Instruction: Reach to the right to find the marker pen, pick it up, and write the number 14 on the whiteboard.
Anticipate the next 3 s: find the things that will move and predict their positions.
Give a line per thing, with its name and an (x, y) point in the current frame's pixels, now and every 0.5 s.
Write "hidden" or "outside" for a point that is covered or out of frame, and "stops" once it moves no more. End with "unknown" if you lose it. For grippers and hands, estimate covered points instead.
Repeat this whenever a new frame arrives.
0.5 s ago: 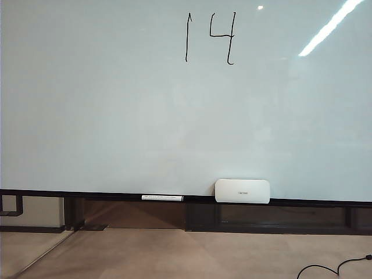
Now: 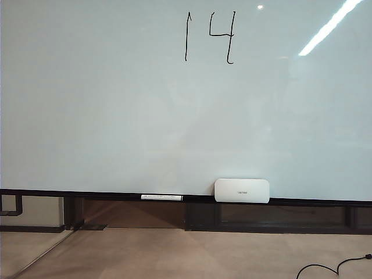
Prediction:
black and white marker pen: hidden hidden hidden (364, 48) (362, 52) (362, 92) (367, 87)

